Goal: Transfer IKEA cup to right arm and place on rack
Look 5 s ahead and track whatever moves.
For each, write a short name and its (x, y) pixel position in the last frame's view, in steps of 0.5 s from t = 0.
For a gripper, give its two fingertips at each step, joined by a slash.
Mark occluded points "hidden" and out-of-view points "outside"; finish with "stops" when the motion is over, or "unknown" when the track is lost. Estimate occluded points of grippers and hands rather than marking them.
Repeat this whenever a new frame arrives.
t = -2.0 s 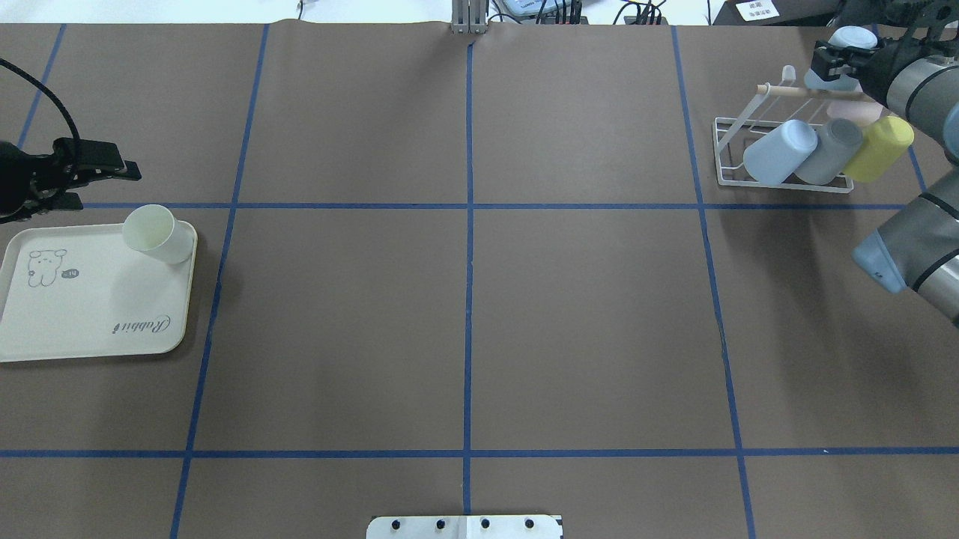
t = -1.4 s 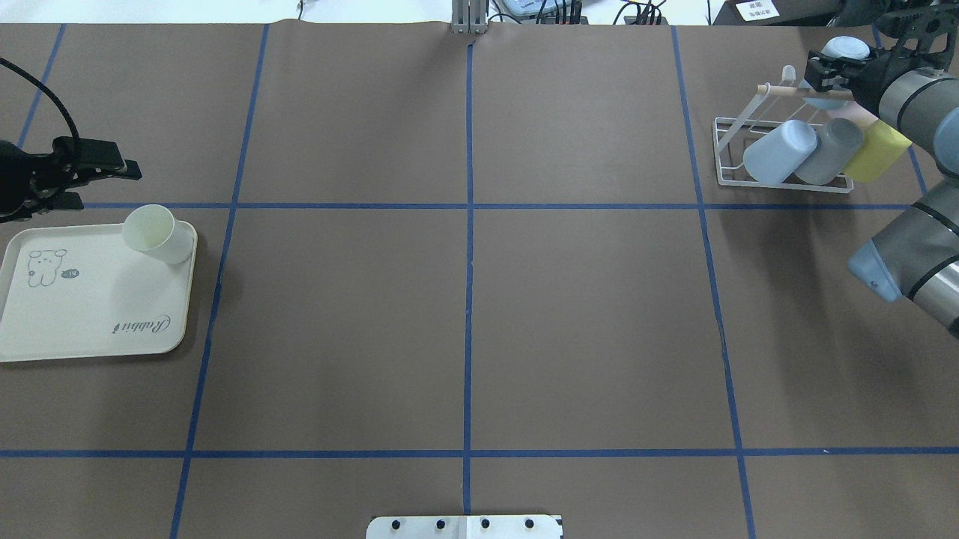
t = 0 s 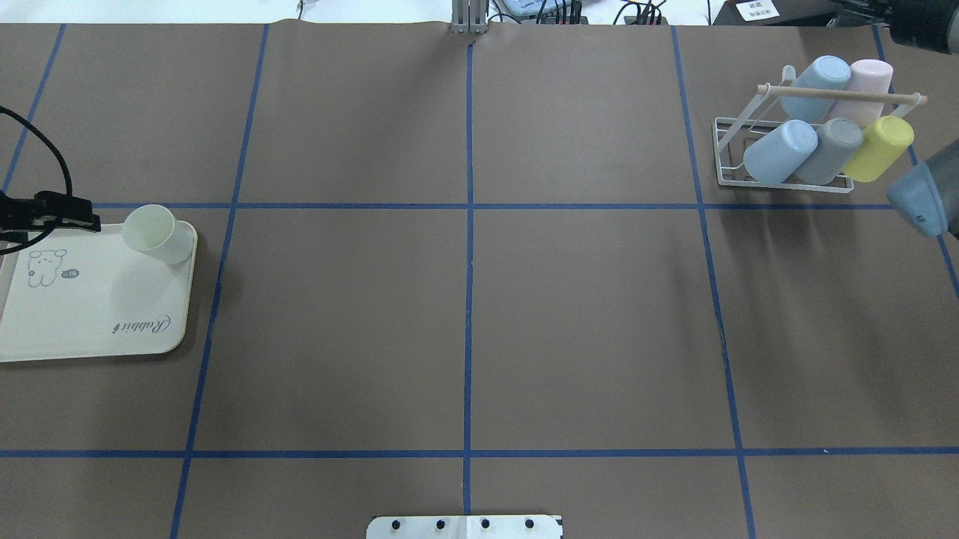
white cup: (159, 235) (159, 235) (159, 235) (159, 235) (159, 235) (159, 235) (159, 235) (159, 235) (159, 235) (155, 207) (151, 172)
robot's left gripper: (30, 234)/(96, 224) (40, 234)/(106, 229) (66, 222)/(130, 217) (77, 217)/(139, 213) (82, 221)/(139, 217) (84, 222)/(140, 218) (92, 230)/(147, 227) (101, 235)/(149, 233) (116, 240)/(151, 239) (137, 249)/(148, 248) (103, 213)/(105, 213)
robot's right gripper: outside/(837, 5) (730, 1)/(754, 42) (670, 12)/(691, 59) (645, 20)/(667, 67) stops

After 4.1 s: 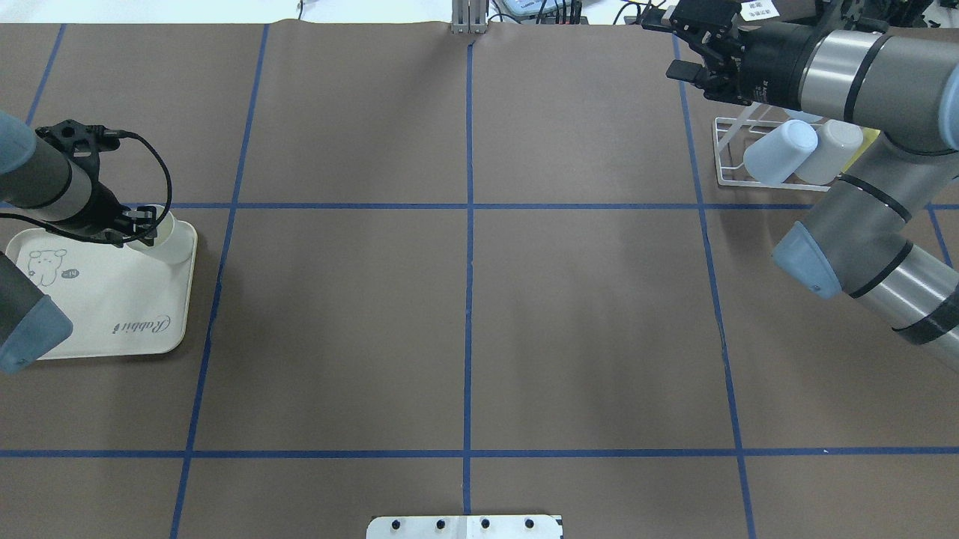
white cup: (159, 235) (154, 201) (150, 166) (146, 132) (218, 120) (298, 110) (328, 123) (367, 159) (403, 172) (431, 174) (443, 172)
robot's left gripper: (119, 241)/(153, 240) (139, 246)/(142, 246) (94, 207)/(97, 206) (117, 158)/(119, 157) (216, 142)/(218, 140) (302, 139)/(302, 136) (348, 162)/(348, 160) (378, 189)/(377, 187) (409, 206)/(409, 204) (438, 203)/(438, 201) (451, 200)/(451, 198)
robot's right gripper: (645, 21)/(667, 66) (645, 20)/(667, 66) (642, 18)/(664, 64) (612, 20)/(632, 73) (563, 40)/(582, 99) (529, 60)/(547, 125) (500, 67)/(517, 138) (489, 72)/(505, 147) (471, 87)/(488, 160) (467, 92)/(485, 165) (464, 96)/(483, 169)

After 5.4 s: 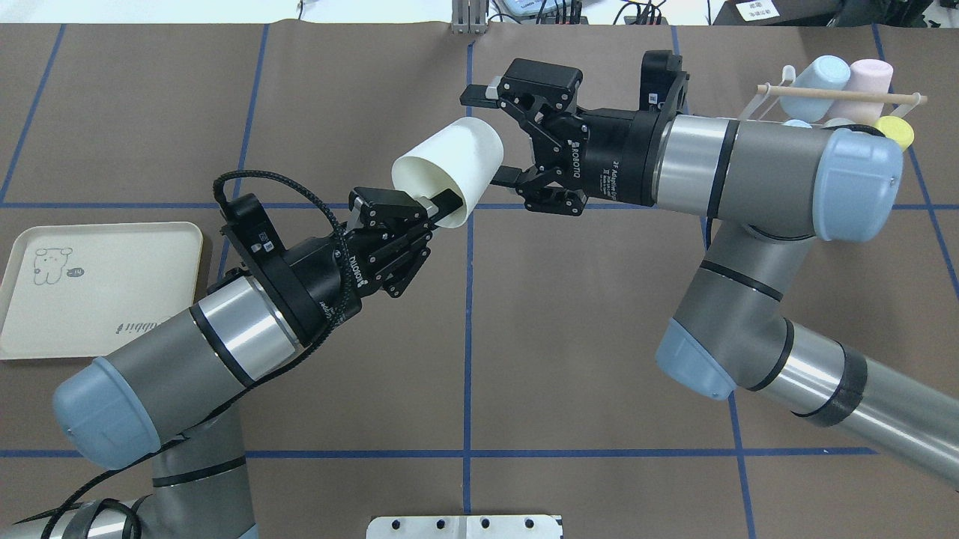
white cup: (450, 171) (460, 169) (469, 167) (472, 166) (476, 158) (516, 121) (566, 77) (617, 32) (663, 17) (723, 23) (768, 30)
robot's left gripper: (457, 199)/(457, 197) (462, 198)/(462, 196) (475, 196)/(475, 194) (477, 194)/(477, 192) (470, 208)/(468, 162) (463, 216)/(464, 157) (458, 219)/(467, 165) (432, 207)/(465, 166) (366, 195)/(417, 165) (291, 183)/(352, 163) (258, 185)/(324, 170)
robot's right gripper: (464, 98)/(483, 170) (464, 98)/(483, 170) (464, 97)/(482, 170) (464, 98)/(482, 168) (463, 103)/(477, 152) (492, 65)/(504, 115) outside/(573, 44) outside/(633, 12) outside outside outside

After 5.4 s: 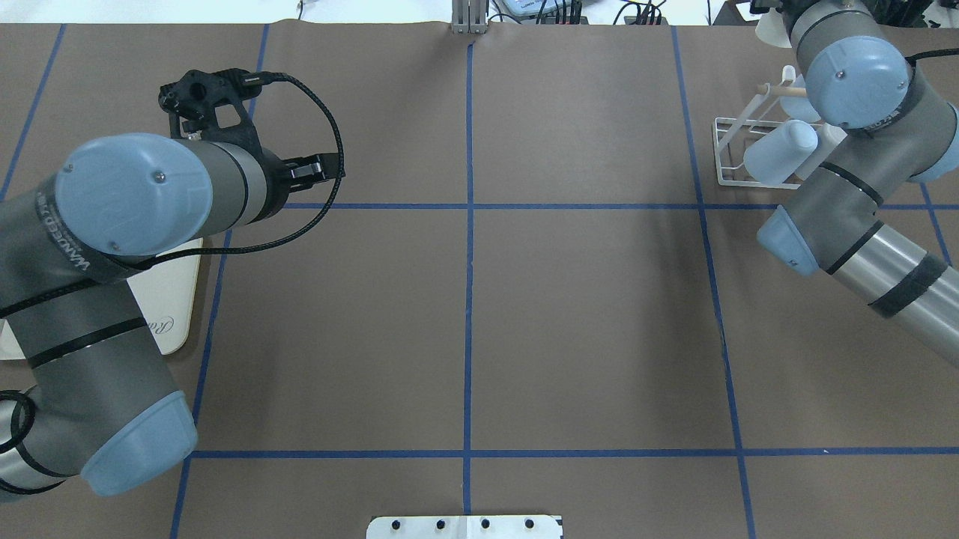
white cup: (781, 25) (781, 25) (782, 26) (785, 39) (787, 52) (782, 73) (775, 91) stops
robot's left gripper: (258, 186)/(325, 171) (261, 188)/(327, 174) (261, 191)/(327, 176) (261, 192)/(327, 178) (262, 192)/(328, 178) (262, 193)/(328, 179) (262, 193)/(329, 179) (253, 189)/(321, 177) (197, 161)/(272, 156) (65, 130)/(145, 138) outside
robot's right gripper: outside outside outside (776, 4)/(820, 2) (776, 28)/(819, 26) (770, 37)/(812, 35) (756, 39)/(816, 35) (770, 29)/(829, 25) (851, 14)/(912, 11) (944, 53)/outside outside

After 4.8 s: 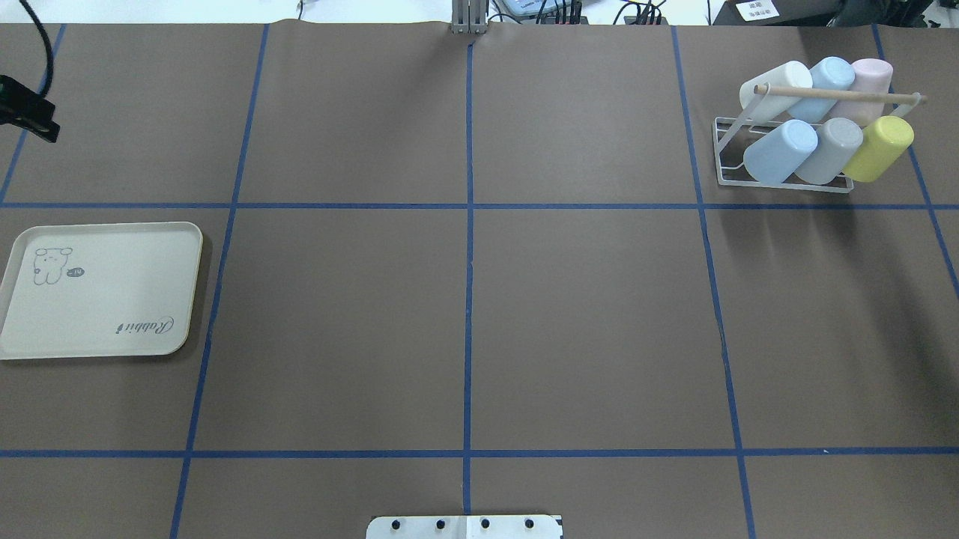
robot's left gripper: outside/(54, 136) outside outside outside outside outside outside outside outside outside outside

